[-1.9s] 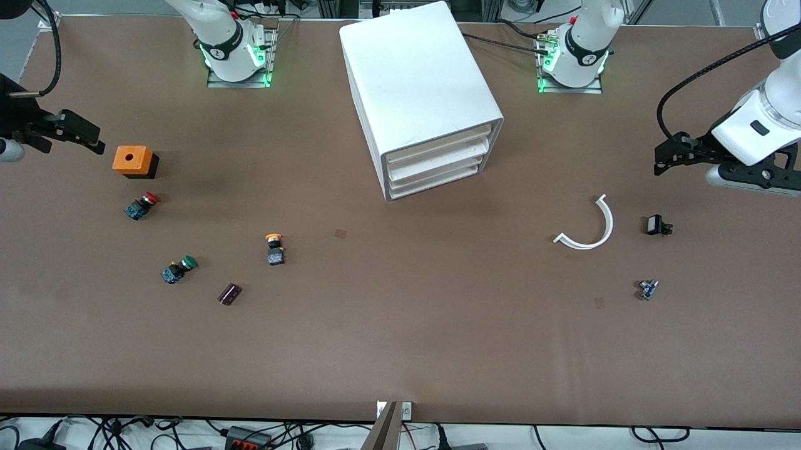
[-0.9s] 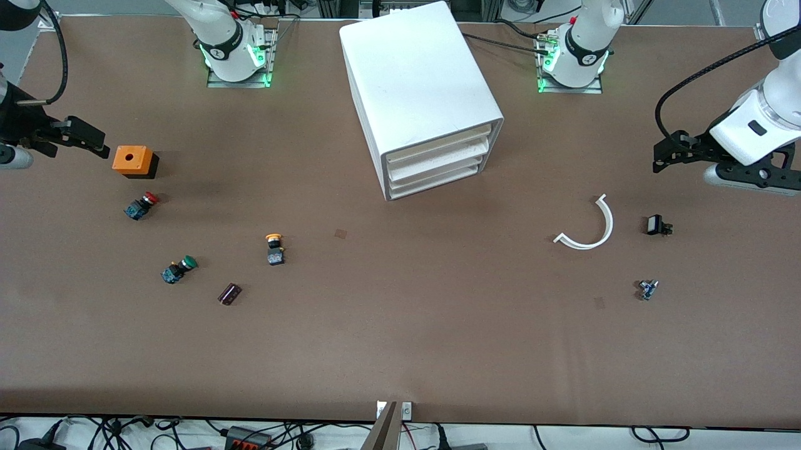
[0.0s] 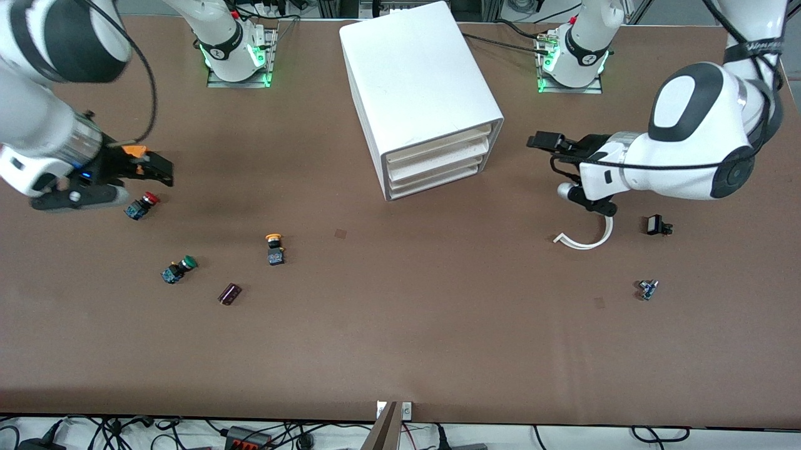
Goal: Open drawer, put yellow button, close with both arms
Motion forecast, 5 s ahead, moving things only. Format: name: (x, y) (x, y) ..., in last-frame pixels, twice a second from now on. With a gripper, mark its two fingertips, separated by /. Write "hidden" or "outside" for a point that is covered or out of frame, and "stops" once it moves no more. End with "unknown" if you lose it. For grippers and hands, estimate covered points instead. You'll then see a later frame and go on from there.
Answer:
yellow push button: (274, 249) (274, 249) (274, 249) (274, 249) (274, 249) (274, 249) (268, 251) (262, 254) (339, 225) (411, 179) (431, 178)
white drawer: (436, 139) (436, 139) (436, 139) (436, 139) (436, 139) (436, 139) (440, 149) (448, 166) stops
robot's left gripper: (527, 142)/(556, 157) (479, 144)/(493, 165) (467, 140)/(473, 156) (459, 140)/(462, 151) (458, 137)/(460, 143) (458, 138)/(459, 142) (465, 162)/(466, 166) (481, 193)/(481, 196) (492, 200)/(496, 213) (524, 206)/(542, 216) (562, 214)/(597, 223)
robot's right gripper: (125, 189)/(170, 184) (191, 232)/(231, 224) (228, 249)/(263, 240) (250, 258)/(283, 249) (261, 257)/(293, 248) (264, 255)/(290, 248) (267, 259)/(282, 255) (264, 264)/(282, 258) (331, 231)/(349, 223) (402, 185)/(420, 178) (426, 187)/(444, 181)

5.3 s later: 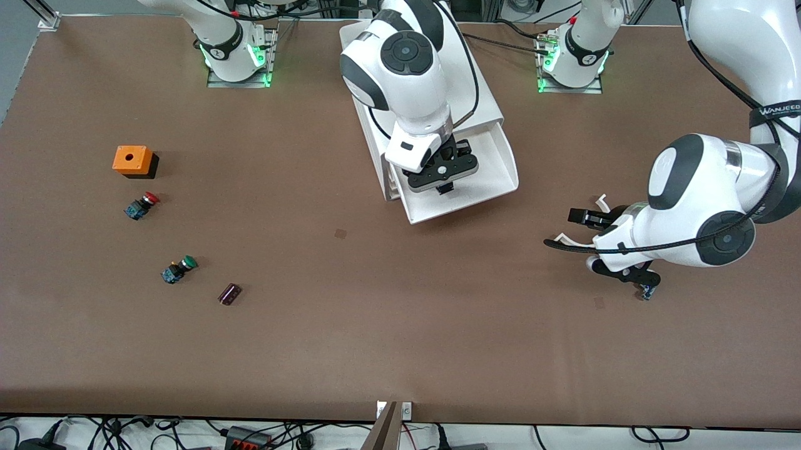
white drawer: (451, 170) (451, 170) (451, 170) (451, 170) (451, 170) (451, 170) (450, 170) (444, 157) (438, 144) stops
robot's left gripper: (574, 217)/(612, 226) (578, 230)/(619, 225) (578, 234)/(619, 227) (575, 235)/(616, 228) (545, 231)/(585, 223) (475, 228)/(513, 217) (455, 223)/(490, 213) (435, 194)/(470, 186) (421, 166)/(456, 159) (420, 163)/(455, 155) (469, 186)/(508, 181)
robot's right gripper: (433, 184)/(450, 178) (437, 181)/(453, 176) (435, 183)/(457, 176) (423, 185)/(465, 175) (330, 230)/(376, 228) (214, 260)/(258, 264) (126, 253)/(173, 257) (46, 229)/(95, 235) (14, 192)/(67, 196) (39, 160)/(90, 162) (40, 156)/(90, 158)

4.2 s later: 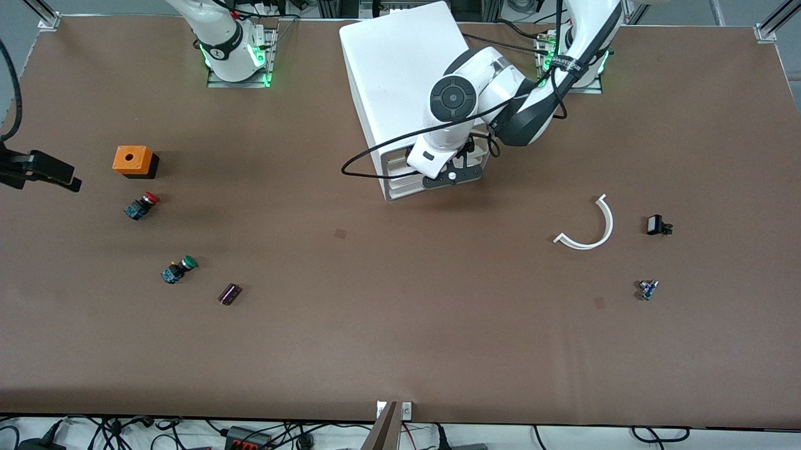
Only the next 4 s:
robot's left gripper: (419, 162)/(455, 155) (427, 169)/(463, 161) (498, 196)/(539, 193) (584, 207)/(632, 211) (648, 181)/(701, 189) (658, 167)/(708, 173) (653, 165)/(704, 172) stops
robot's right gripper: (25, 183)/(77, 186) (40, 156)/(90, 158) stops

